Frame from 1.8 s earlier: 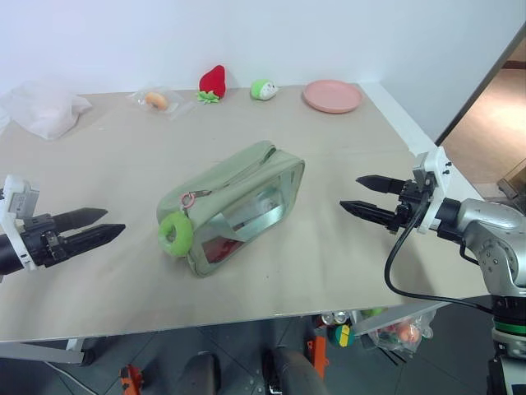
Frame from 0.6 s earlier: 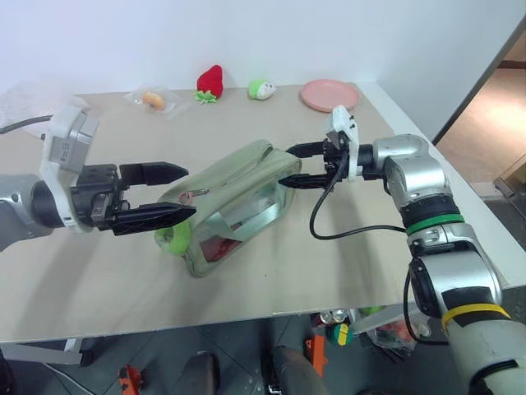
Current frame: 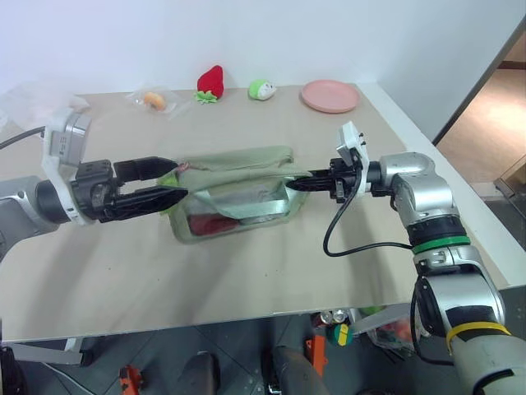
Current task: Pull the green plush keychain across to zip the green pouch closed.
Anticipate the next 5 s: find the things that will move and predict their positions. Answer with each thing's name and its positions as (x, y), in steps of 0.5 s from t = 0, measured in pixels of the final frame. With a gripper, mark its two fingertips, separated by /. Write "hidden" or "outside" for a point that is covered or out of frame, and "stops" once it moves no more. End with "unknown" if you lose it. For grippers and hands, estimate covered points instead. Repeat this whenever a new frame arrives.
green zippered pouch: (236, 193) (236, 196) (230, 192) (228, 192) (225, 194) stops
green plush ring keychain: (168, 189) (161, 202) (155, 187) (154, 188) (155, 191) (157, 153) (194, 165) (196, 165) stops
left gripper: (178, 165)/(188, 192) (127, 193)/(145, 209) (138, 193)/(154, 212) (145, 190)/(162, 212) (156, 191)/(167, 203) (156, 151)/(165, 156) (197, 168)/(206, 176) (178, 142)/(186, 155) (124, 199)/(132, 207) (150, 195)/(159, 202) (164, 193)/(172, 199)
right gripper: (292, 176)/(285, 184) (293, 196)/(287, 202) (285, 188)/(279, 193) (283, 186)/(276, 191) (281, 184)/(275, 190) (281, 184)/(275, 188) (278, 184)/(271, 188) (278, 184)/(271, 188) (276, 183)/(269, 188) (276, 183)/(269, 189) (280, 182)/(270, 194)

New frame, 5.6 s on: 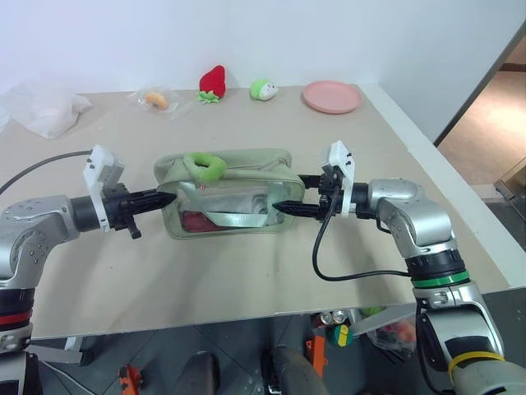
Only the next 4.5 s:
green zippered pouch: (229, 193) (228, 194) (232, 194) (233, 194) (233, 194) (233, 194) (239, 194) (244, 196) stops
green plush ring keychain: (205, 167) (203, 171) (208, 171) (209, 170) (218, 160) (230, 148) (254, 142) (316, 169) hidden (314, 211)
left gripper: (170, 193)/(177, 197) (169, 197)/(176, 200) (173, 196)/(180, 199) (174, 196)/(180, 199) (174, 196)/(180, 199) (174, 196)/(181, 199) (179, 196)/(185, 199) (184, 198)/(191, 201) (180, 197)/(191, 204) (172, 195)/(193, 209)
right gripper: (287, 179)/(272, 205) (277, 135)/(267, 179) (232, 145)/(227, 191) (213, 153)/(210, 197) (221, 148)/(218, 181) (232, 141)/(228, 160) (255, 138)/(251, 149) (311, 166)/(308, 172) (305, 199)/(298, 208) (336, 162)/(322, 181)

